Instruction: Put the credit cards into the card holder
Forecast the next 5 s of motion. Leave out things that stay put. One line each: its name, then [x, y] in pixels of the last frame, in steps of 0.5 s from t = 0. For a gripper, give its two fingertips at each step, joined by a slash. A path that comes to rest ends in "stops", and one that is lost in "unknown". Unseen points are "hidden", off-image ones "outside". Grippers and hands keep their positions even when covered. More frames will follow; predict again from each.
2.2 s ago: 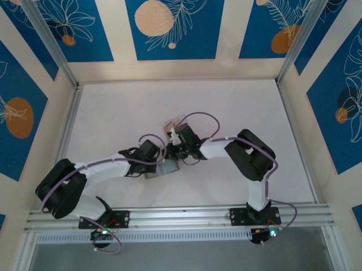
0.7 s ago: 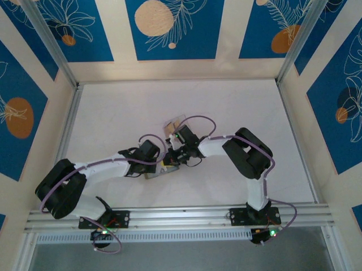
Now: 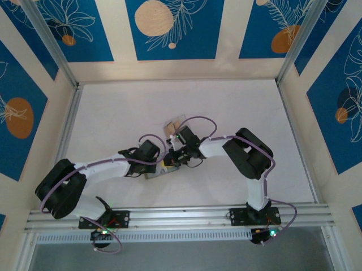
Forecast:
pale credit card: [158, 164] [157, 165] [156, 166] [154, 166] [153, 167] stops
robot's left gripper: [149, 165]/[149, 165] [149, 165]/[149, 165] [147, 165]/[149, 165] [140, 165]/[140, 165] [142, 168]/[142, 168] stops
robot's right gripper: [164, 166]/[164, 166] [162, 166]/[162, 166] [159, 167]/[159, 167] [158, 167]/[159, 167] [156, 168]/[157, 168] [153, 168]/[158, 168] [163, 166]/[164, 166] [159, 167]/[159, 167] [159, 167]/[159, 167] [166, 153]/[166, 153] [163, 160]/[163, 160]

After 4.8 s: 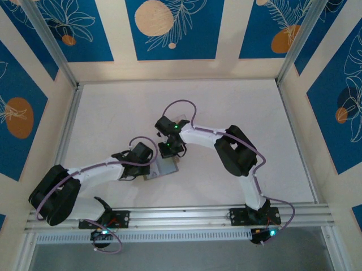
robot's left gripper: [142, 168]/[142, 168] [143, 168]/[143, 168] [141, 161]/[146, 161] [151, 170]/[159, 171] [154, 166]/[156, 167] [159, 161]/[159, 161] [159, 168]/[159, 168] [159, 168]/[159, 168] [155, 168]/[155, 168] [147, 169]/[150, 169] [139, 162]/[144, 162]
robot's right gripper: [166, 157]/[166, 156] [157, 164]/[157, 164] [153, 164]/[153, 164] [153, 164]/[153, 164] [154, 164]/[154, 164] [155, 149]/[156, 149] [163, 147]/[164, 147] [167, 162]/[168, 162] stops

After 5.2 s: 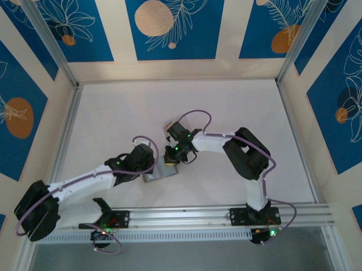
robot's right gripper: [167, 163]/[167, 163] [168, 162]/[168, 162] [172, 160]/[172, 161] [174, 159]/[174, 159] [176, 144]/[178, 144] [180, 121]/[184, 121] [177, 125]/[181, 124] [178, 125]/[182, 124] [177, 128]/[181, 127] [175, 129]/[179, 128] [174, 128]/[179, 127]

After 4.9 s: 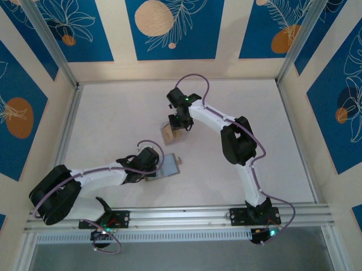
gold credit card: [176, 130] [175, 130] [174, 130] [174, 129] [172, 128] [170, 144] [157, 156] [157, 157] [156, 159] [156, 161] [156, 156]
robot's right gripper: [175, 128]/[179, 127] [173, 129]/[177, 127] [171, 130]/[175, 129] [172, 129]/[173, 129] [173, 125]/[173, 125] [171, 140]/[171, 140] [160, 153]/[160, 153] [157, 156]/[158, 156] [158, 156]/[158, 156] [158, 158]/[159, 158] [158, 153]/[159, 153]

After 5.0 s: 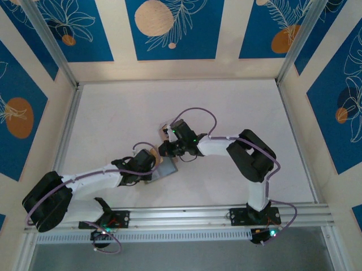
gold credit card: [156, 156] [154, 155] [153, 155] [156, 160] [157, 167] [157, 169] [153, 169] [153, 171] [153, 172] [151, 173] [150, 174]
robot's left gripper: [144, 171]/[146, 171] [144, 171]/[146, 171] [144, 171]/[146, 171] [144, 171]/[146, 171] [145, 171]/[146, 171] [145, 171]/[147, 171] [144, 171]/[146, 171] [131, 171]/[134, 170] [137, 174]/[138, 174] stops
robot's right gripper: [158, 153]/[159, 153] [156, 151]/[156, 151] [155, 152]/[155, 152] [158, 158]/[158, 158] [160, 164]/[160, 165] [160, 166]/[160, 166] [155, 167]/[155, 167] [154, 168]/[154, 168] [156, 169]/[156, 169] [154, 171]/[155, 171] [150, 173]/[153, 173]

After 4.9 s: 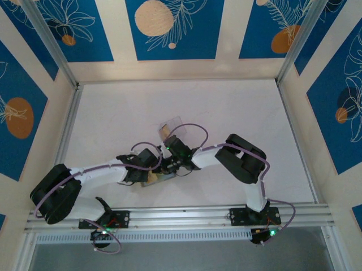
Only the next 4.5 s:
robot's left gripper: [137, 175]/[138, 175] [137, 175]/[138, 175] [137, 175]/[138, 175] [137, 175]/[138, 175] [137, 175]/[138, 175] [137, 175]/[138, 175] [137, 175]/[138, 175] [137, 174]/[142, 174] [145, 171]/[151, 172] [148, 176]/[153, 177]
robot's right gripper: [151, 172]/[153, 172] [154, 176]/[160, 176] [155, 173]/[156, 173] [156, 175]/[156, 175] [155, 174]/[156, 174] [164, 164]/[164, 163] [157, 169]/[157, 169] [151, 170]/[152, 170] stops

